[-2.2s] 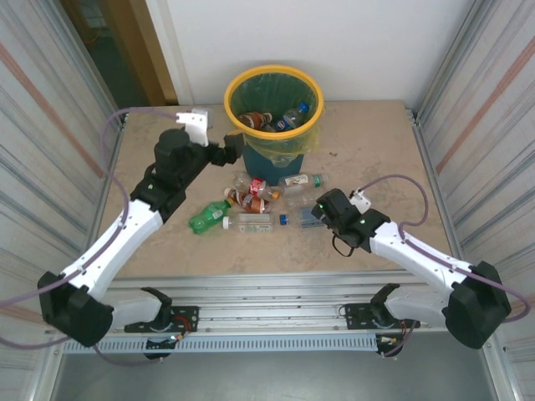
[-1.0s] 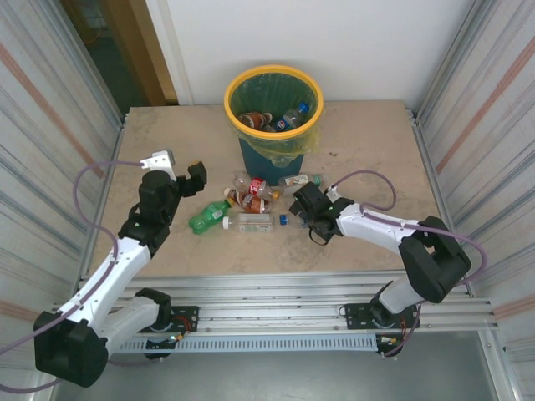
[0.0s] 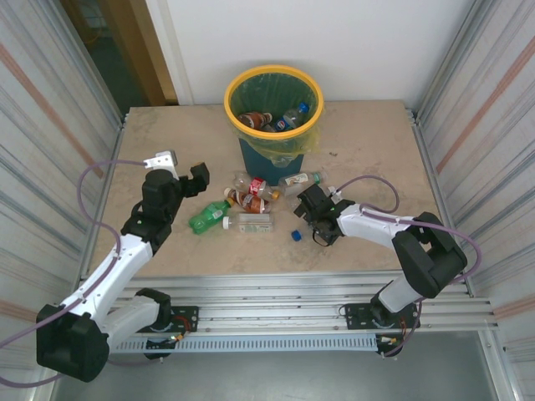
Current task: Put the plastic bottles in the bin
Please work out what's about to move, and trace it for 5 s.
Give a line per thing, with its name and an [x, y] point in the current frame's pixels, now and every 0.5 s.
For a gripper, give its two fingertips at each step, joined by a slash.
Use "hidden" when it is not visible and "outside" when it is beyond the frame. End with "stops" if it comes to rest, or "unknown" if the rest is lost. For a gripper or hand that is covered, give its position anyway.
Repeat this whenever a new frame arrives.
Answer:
clear bottle with blue cap and label: [314, 223] [315, 224] [329, 206] [338, 177] [325, 111] [289, 85] [279, 107] [271, 120] stops
robot's left gripper: [170, 171]/[200, 165] [170, 171]/[199, 165] [168, 171]/[197, 164] [166, 171]/[195, 163] [166, 172]/[195, 164] [167, 174]/[196, 166] [169, 175]/[198, 167] [169, 176]/[198, 168] [170, 179]/[198, 171] [169, 180]/[197, 172] [174, 181]/[201, 174]
robot's right gripper: [304, 211]/[326, 230] [307, 216]/[324, 230] [314, 220]/[326, 228] [337, 177]/[351, 183] [313, 105]/[329, 107] [277, 85]/[291, 84] [251, 103]/[266, 99] [248, 104]/[270, 98] [256, 95]/[282, 88] [294, 117]/[326, 112] [331, 160]/[363, 167]

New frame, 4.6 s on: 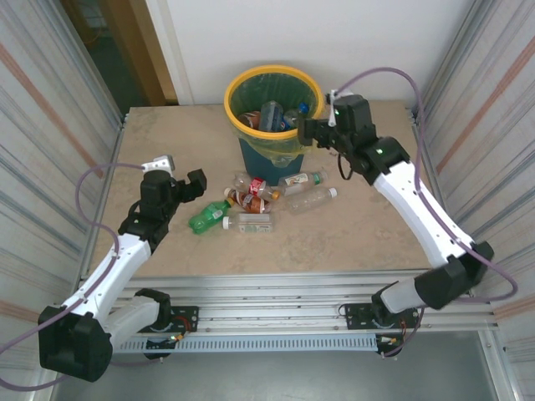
unlabeled clear bottle with white cap: [310, 200] [310, 200] [310, 200] [310, 200] [311, 200] [316, 204] [318, 205] [324, 202] [344, 180] [356, 152] [337, 125]
robot's right gripper: [306, 125]/[340, 123] [332, 174]/[362, 183] [316, 196]/[343, 208] [302, 196]/[328, 208] [297, 195]/[322, 208] [300, 199]/[324, 211] [307, 204]/[321, 211] [313, 203]/[327, 210] [333, 184]/[348, 191] [351, 148]/[368, 155] [339, 115]/[357, 119]

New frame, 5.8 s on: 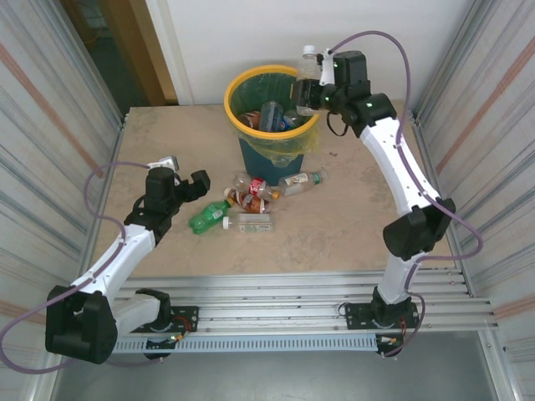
unlabeled clear bottle with white cap: [308, 82] [277, 103] [260, 114] [259, 113] [258, 113] [254, 109] stops
robot's left gripper: [176, 184]/[202, 175] [175, 184]/[202, 175] [175, 184]/[202, 175] [175, 184]/[201, 175] [175, 185]/[201, 177] [175, 192]/[201, 182] [178, 208]/[204, 196] [182, 228]/[205, 212] [190, 239]/[209, 217] [201, 235]/[215, 210] [204, 235]/[217, 210]
robot's right gripper: [296, 90]/[311, 90] [257, 106]/[273, 101] [254, 113]/[277, 105] [262, 106]/[283, 98] [268, 107]/[284, 101] [263, 110]/[278, 104] [257, 108]/[276, 100] [268, 99]/[298, 88] [307, 127]/[339, 122] [322, 151]/[353, 152] [320, 155]/[351, 157]

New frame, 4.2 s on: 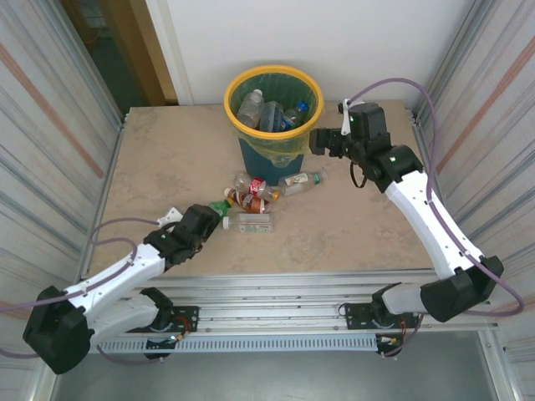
green bottle with yellow cap: [210, 216] [210, 216] [210, 216] [211, 213] [212, 210] [211, 190] [207, 157] [204, 124] [223, 103] [257, 91] [283, 88]
robot's left gripper: [194, 240]/[211, 216] [202, 234]/[215, 209] [203, 231]/[215, 206] [197, 221]/[208, 198] [201, 219]/[210, 199] [199, 211]/[205, 196] [184, 178]/[192, 165] [185, 129]/[195, 117] [228, 88]/[238, 77] [256, 83]/[267, 72] [272, 82]/[287, 71]
robot's right gripper: [317, 135]/[350, 133] [321, 154]/[352, 155] [320, 155]/[350, 158] [318, 157]/[348, 160] [317, 159]/[347, 162] [316, 160]/[345, 163] [319, 166]/[349, 169] [326, 174]/[356, 179] [329, 178]/[359, 185] [327, 182]/[356, 188] [327, 182]/[356, 188]

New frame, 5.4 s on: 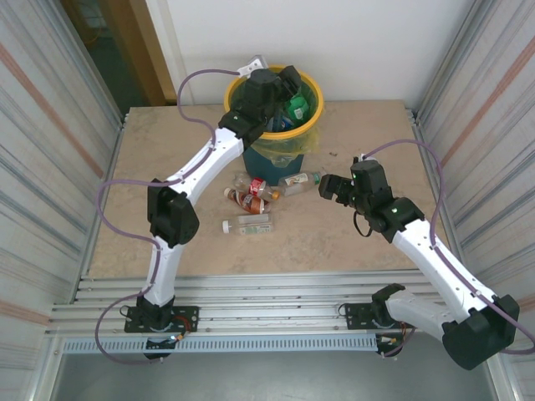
green bottle with yellow cap: [293, 104] [291, 115] [291, 117] stops
clear bottle with white label and green neck band: [301, 182] [301, 182] [301, 182] [301, 182] [301, 182] [301, 182] [301, 182] [303, 182] [307, 181] [311, 180] [314, 179]
robot's left gripper: [273, 85]/[291, 72] [273, 87]/[285, 80] [275, 93]/[288, 91] [277, 91]/[292, 94] [277, 95]/[292, 101] [264, 80]/[288, 89] [186, 109]/[222, 106] [148, 168]/[178, 153] [152, 179]/[181, 164] [155, 181]/[184, 166] [158, 182]/[186, 167]
robot's right gripper: [327, 182]/[356, 188] [326, 182]/[355, 189] [325, 183]/[355, 189] [323, 184]/[352, 191] [320, 185]/[348, 194] [310, 182]/[335, 195] [300, 183]/[324, 197] [295, 177]/[316, 194] [290, 174]/[310, 191] [291, 176]/[310, 192] [298, 182]/[315, 195]

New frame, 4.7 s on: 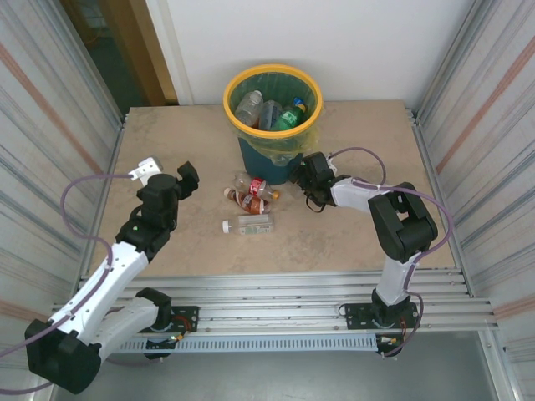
clear bottle with white label and green neck band: [313, 180] [314, 178] [316, 177] [323, 175] [344, 158] [352, 133] [331, 106] [305, 91] [281, 79] [271, 84] [269, 92]
robot's left gripper: [156, 181]/[184, 166] [158, 182]/[186, 168] [158, 183]/[186, 168] [158, 183]/[186, 168] [159, 183]/[187, 169] [164, 185]/[192, 171] [165, 185]/[192, 171] [166, 187]/[193, 173] stops
robot's right gripper: [295, 176]/[313, 192] [300, 184]/[317, 196] [300, 180]/[321, 191] [310, 181]/[325, 187] [335, 162]/[351, 168] [347, 147]/[365, 153] [321, 117]/[341, 119] [290, 101]/[310, 101] [275, 94]/[294, 92] [265, 95]/[283, 93] [265, 102]/[283, 100]

